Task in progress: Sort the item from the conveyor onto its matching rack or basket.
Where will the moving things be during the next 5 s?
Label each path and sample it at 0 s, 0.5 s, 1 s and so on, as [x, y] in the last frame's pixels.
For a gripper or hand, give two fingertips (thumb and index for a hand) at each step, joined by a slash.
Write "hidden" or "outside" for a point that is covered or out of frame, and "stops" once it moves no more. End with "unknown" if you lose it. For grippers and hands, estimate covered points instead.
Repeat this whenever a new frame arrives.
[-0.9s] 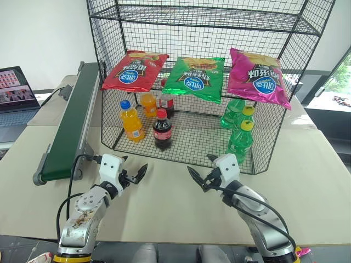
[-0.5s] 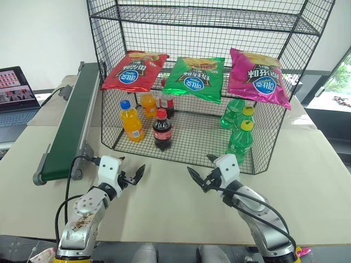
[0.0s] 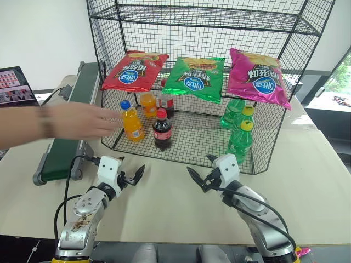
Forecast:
cola bottle with red cap: [162, 130] [134, 114] [102, 76] [81, 56] [73, 66] [70, 78] [64, 92] [56, 108] [45, 131] [45, 143] [114, 142]
left gripper: [124, 156]/[145, 164] [125, 156]/[145, 164] [125, 156]/[146, 165] [115, 153]/[136, 160] [60, 135]/[88, 137] [29, 133]/[60, 129] [24, 137]/[54, 131] [32, 140]/[60, 137] [32, 142]/[61, 137] [36, 142]/[64, 138] [105, 139]/[131, 145]
right gripper: [186, 167]/[206, 155] [186, 167]/[205, 155] [186, 166]/[205, 154] [183, 163]/[202, 149] [171, 151]/[186, 130] [155, 144]/[164, 115] [145, 144]/[149, 111] [144, 144]/[147, 110] [145, 144]/[148, 110] [146, 144]/[150, 110] [169, 158]/[183, 136]
human hand with bead bracelet: [110, 112]/[122, 115] [127, 107]/[149, 113] [98, 68]/[114, 68] [78, 43]/[93, 39] outside outside outside outside outside outside outside

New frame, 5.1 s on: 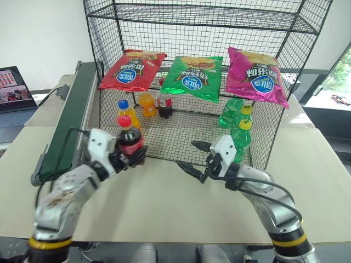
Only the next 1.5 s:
cola bottle with red cap: [131, 141] [166, 128] [167, 130] [167, 131]
left gripper: [122, 138]/[148, 146] [159, 129]/[177, 134] [151, 137]/[169, 144] [141, 146]/[159, 157]
right gripper: [175, 161]/[191, 142] [177, 155]/[196, 141] [180, 157]/[199, 143] [184, 159]/[202, 146]

